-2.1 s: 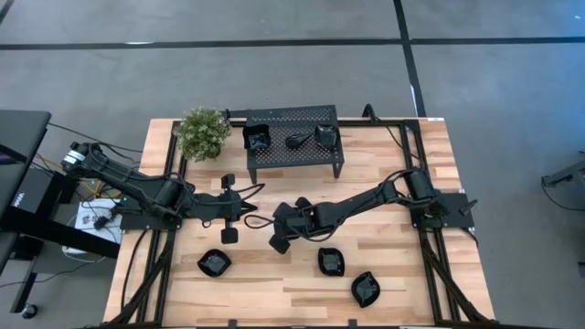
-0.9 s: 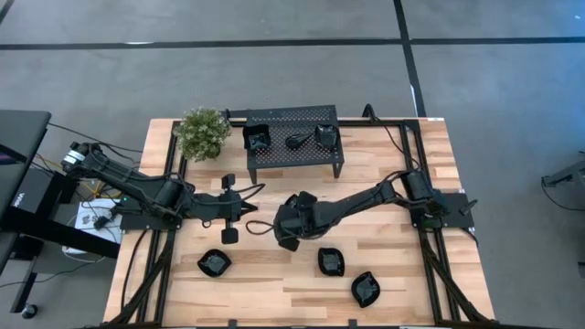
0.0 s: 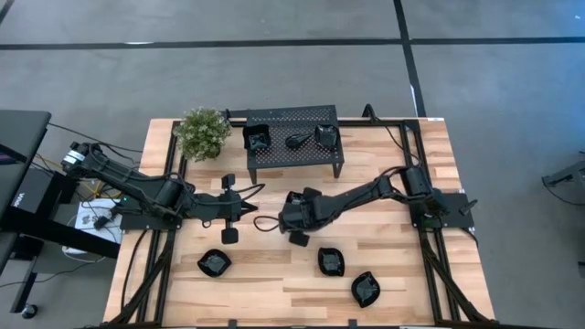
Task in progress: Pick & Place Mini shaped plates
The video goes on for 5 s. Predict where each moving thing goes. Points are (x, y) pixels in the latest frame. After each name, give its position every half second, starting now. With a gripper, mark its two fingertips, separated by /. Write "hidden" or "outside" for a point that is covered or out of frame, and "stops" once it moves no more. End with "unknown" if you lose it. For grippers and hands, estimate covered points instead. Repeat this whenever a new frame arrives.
small black leaf-shaped plate: (297, 204) (309, 194) (324, 143) (329, 132) stops
small black leaf-shaped plate: (331, 261) (331, 261) (331, 261) (331, 261) (331, 261) (331, 261) (331, 261) (331, 261) (331, 246) (333, 207) (333, 167)
robot's right gripper: (298, 216)/(300, 212) (314, 206)/(314, 206) (332, 151)/(332, 151) (334, 142)/(334, 142) (331, 152)/(331, 147) (339, 206)/(340, 199) (332, 285)/(333, 278) (333, 278)/(335, 271) (339, 271)/(339, 266) (344, 255)/(344, 254) (344, 172)/(344, 172)

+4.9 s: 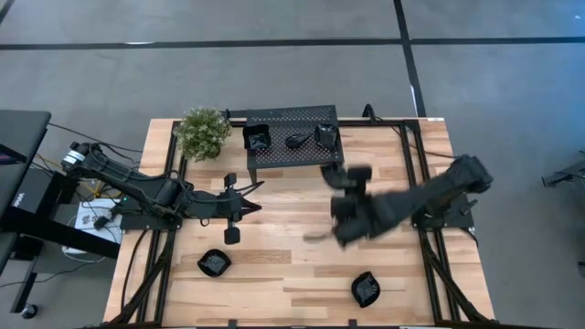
small black leaf-shaped plate: (334, 176) (331, 128) (326, 134) stops
robot's right gripper: (344, 189)/(344, 189) (339, 140)/(339, 139) (336, 145)/(336, 144) (339, 163)/(341, 157) (355, 250)/(358, 245) (361, 302)/(365, 298) (354, 304)/(358, 300) (358, 302)/(362, 298) (355, 304)/(359, 299) stops

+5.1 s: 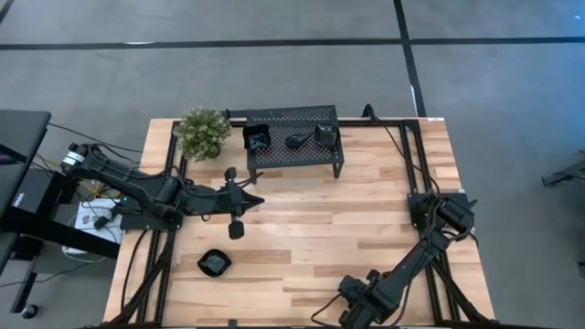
small black leaf-shaped plate: (366, 291) (366, 291) (366, 291) (366, 288) (367, 285) (364, 264) (339, 192) (332, 154) (330, 130) (328, 132) (326, 134)
robot's left gripper: (264, 200)/(264, 201) (264, 200)/(264, 201) (264, 200)/(264, 201) (265, 200)/(265, 201) (265, 200)/(265, 201) (266, 200)/(266, 200) (266, 200)/(266, 200) (266, 200)/(266, 200) (266, 200)/(266, 200) (266, 200)/(266, 200) (273, 220)/(273, 221)
robot's right gripper: (356, 305)/(358, 301) (359, 307)/(359, 306) (355, 313)/(359, 309) (358, 313)/(362, 307) (363, 302)/(363, 301) (368, 278)/(368, 277) (339, 207)/(339, 207) (334, 152)/(334, 152) (333, 143)/(333, 143) (330, 155)/(331, 151) (342, 191)/(343, 187)

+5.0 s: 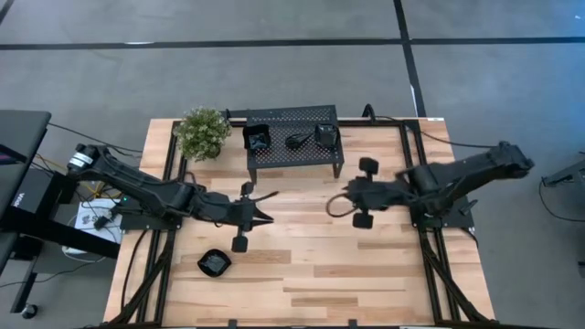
small black leaf-shaped plate: (214, 263) (214, 263) (215, 261) (216, 260) (238, 256) (249, 241) (250, 239) (250, 239) (250, 239) (250, 239) (257, 237)
robot's left gripper: (273, 220)/(273, 221) (231, 228)/(232, 235) (212, 242)/(213, 248) (213, 248)/(214, 254) (232, 248)/(232, 248) (247, 228)/(247, 228) (244, 228)/(244, 228) (244, 232)/(244, 233) (245, 229)/(245, 229) (245, 228)/(245, 229) (253, 218)/(253, 222)
robot's right gripper: (342, 193)/(342, 188) (334, 202)/(335, 198) (332, 198)/(332, 194) (325, 191)/(326, 186) (301, 223)/(299, 210) (268, 251)/(263, 241) (260, 247)/(257, 241) (261, 248)/(257, 242) (261, 255)/(256, 250) (257, 248)/(257, 248) (259, 248)/(259, 248)

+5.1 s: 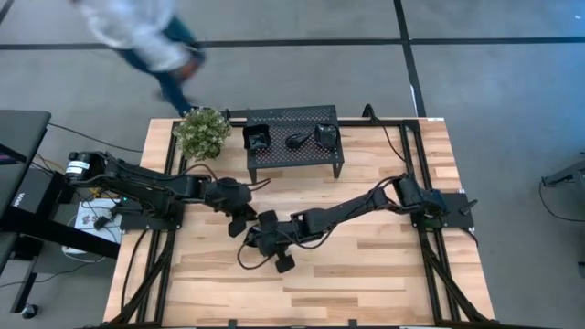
small black leaf-shaped plate: (258, 237) (300, 213) (309, 182) (319, 152) (325, 134) stops
robot's left gripper: (255, 216)/(255, 220) (262, 212)/(262, 216) (265, 210)/(264, 214) (266, 209)/(265, 214) (266, 209)/(266, 214) (253, 189)/(253, 194) (225, 175)/(226, 180) (223, 168)/(223, 173) stops
robot's right gripper: (260, 249)/(260, 249) (295, 222)/(295, 222) (318, 153)/(318, 153) (321, 137)/(321, 137) (315, 139)/(318, 136) (320, 149)/(323, 144) (365, 176)/(368, 171) (362, 204)/(362, 199) (369, 199)/(369, 193) stops

